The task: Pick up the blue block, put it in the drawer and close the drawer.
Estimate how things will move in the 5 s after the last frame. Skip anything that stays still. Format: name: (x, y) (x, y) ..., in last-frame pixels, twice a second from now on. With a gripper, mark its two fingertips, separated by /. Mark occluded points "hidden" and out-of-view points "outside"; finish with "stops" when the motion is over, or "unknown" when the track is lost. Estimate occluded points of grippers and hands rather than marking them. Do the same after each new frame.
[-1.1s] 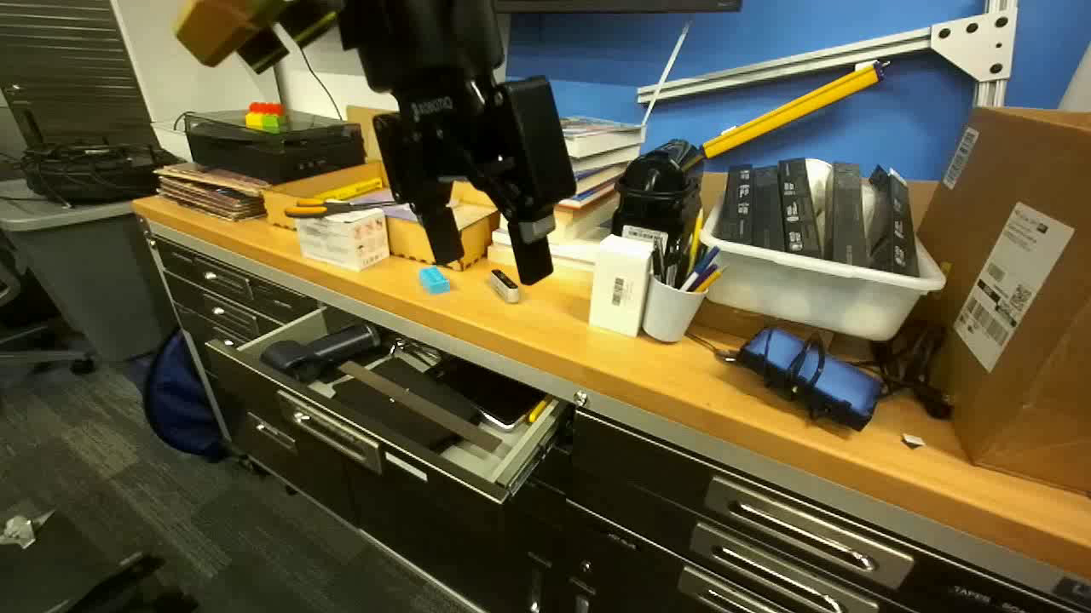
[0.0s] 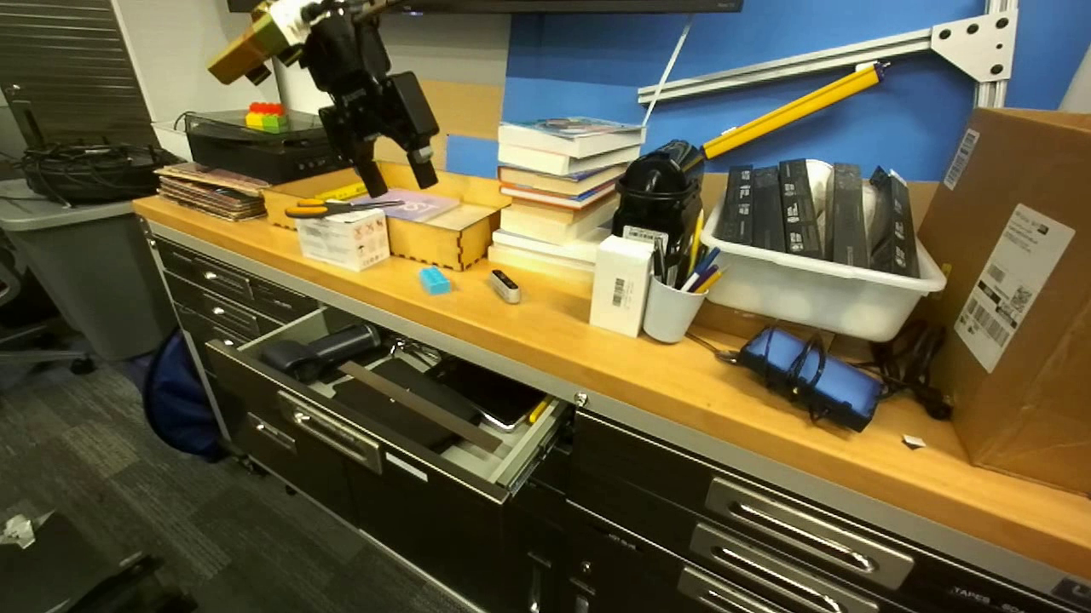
blue block: (435, 281) (435, 281) (435, 281) (435, 281) (438, 283) (441, 291) (418, 343) (402, 395) (406, 412) stops
gripper: (431, 186)/(385, 195) (414, 246)/(377, 245) (440, 269)/(417, 261) (439, 277)/(423, 266) (452, 285)/(441, 277) (456, 292)/(444, 285) (436, 344)/(423, 336) (417, 365)/(399, 358) (441, 368)/(407, 360) (386, 449)/(336, 427) (369, 498)/(322, 486)

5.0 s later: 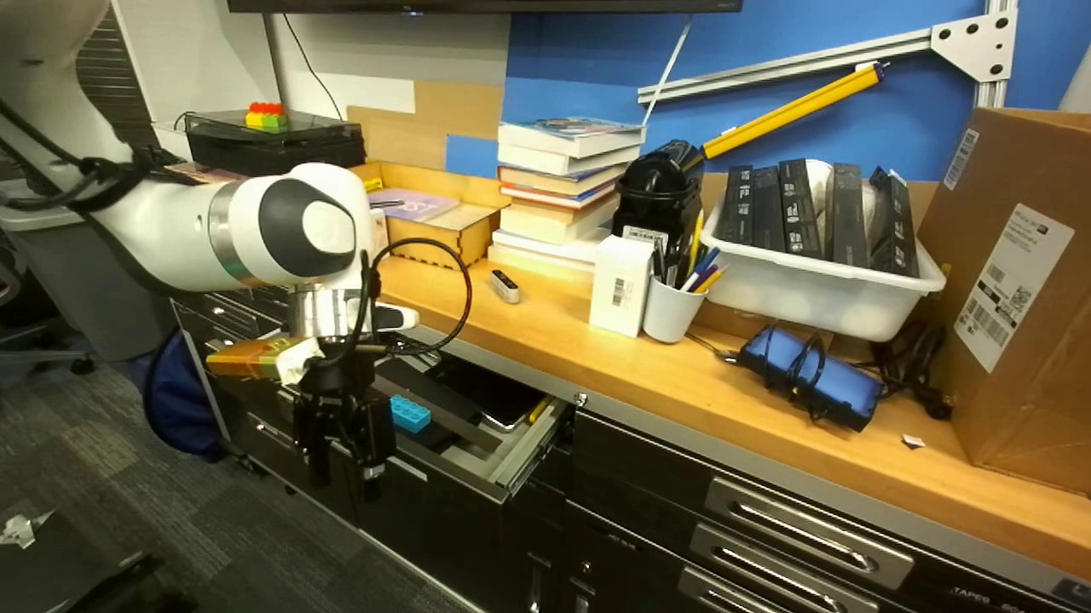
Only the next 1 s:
blue block: (406, 412) (415, 406) (460, 368)
black drawer with silver handle: (389, 405) (400, 398) (447, 370)
gripper: (369, 498)/(322, 486) (391, 472)/(359, 468) (428, 404)/(406, 401)

